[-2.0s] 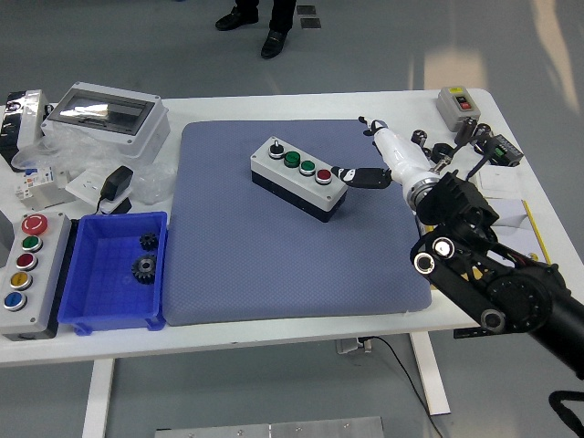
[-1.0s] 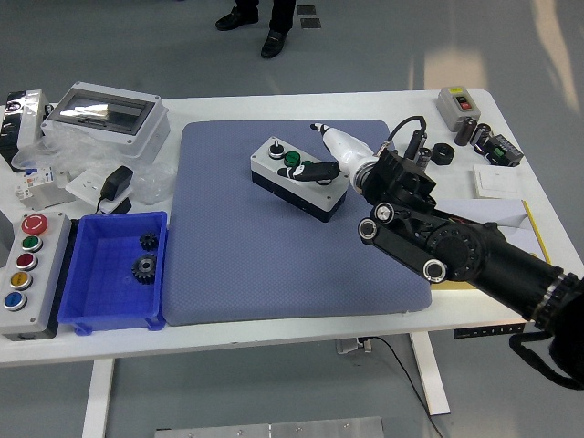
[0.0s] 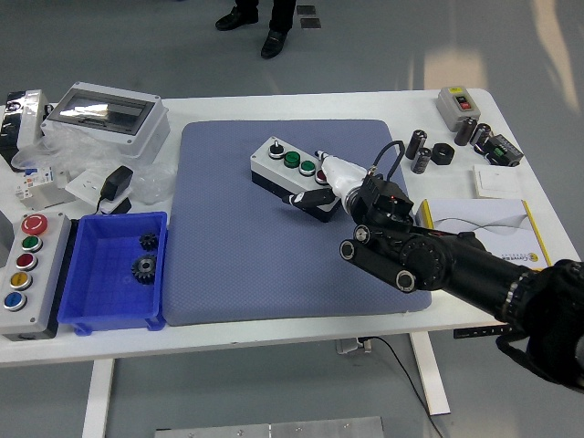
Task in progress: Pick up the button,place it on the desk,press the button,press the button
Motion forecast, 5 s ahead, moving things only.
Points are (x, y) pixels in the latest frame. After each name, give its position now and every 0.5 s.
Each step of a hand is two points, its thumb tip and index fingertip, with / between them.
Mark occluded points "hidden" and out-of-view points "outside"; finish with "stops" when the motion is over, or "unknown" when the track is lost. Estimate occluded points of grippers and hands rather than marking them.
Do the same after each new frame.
grey four-button control box: (299, 179) (299, 179) (300, 180) (301, 182) (297, 181) (288, 175) (282, 187) (280, 230) (284, 247) (289, 244) (294, 243)
white and black robot hand: (283, 199)/(316, 153) (288, 203)/(320, 157) (292, 206)/(322, 158) (296, 207)/(324, 161) (296, 204)/(321, 162) (292, 198)/(314, 153) (292, 212)/(305, 160) (295, 254)/(295, 198) (301, 268)/(297, 214) (305, 264)/(304, 211) (309, 262)/(308, 210)

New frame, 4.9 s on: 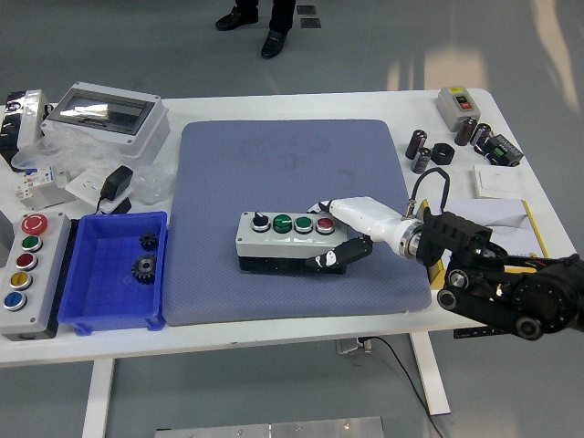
grey four-button control box: (292, 243) (304, 244) (303, 238) (302, 233) (304, 231) stops
white and black robot hand: (307, 262)/(308, 211) (318, 261)/(306, 205) (321, 255)/(306, 203) (323, 251)/(307, 199) (327, 239)/(310, 191) (346, 205)/(335, 153) (366, 196)/(356, 153) (360, 205)/(346, 188) (346, 218)/(329, 213) (352, 221)/(338, 216) (353, 224)/(339, 218)

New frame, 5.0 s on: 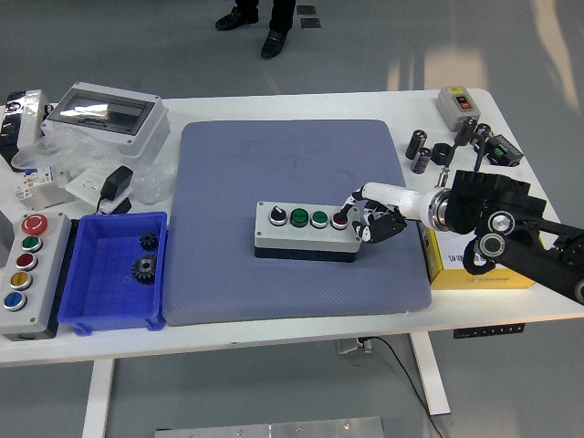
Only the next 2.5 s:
white and black robot hand: (353, 224)/(339, 218) (364, 186)/(348, 178) (408, 157)/(407, 126) (459, 154)/(479, 108) (494, 128)/(473, 118) (522, 121)/(483, 117)

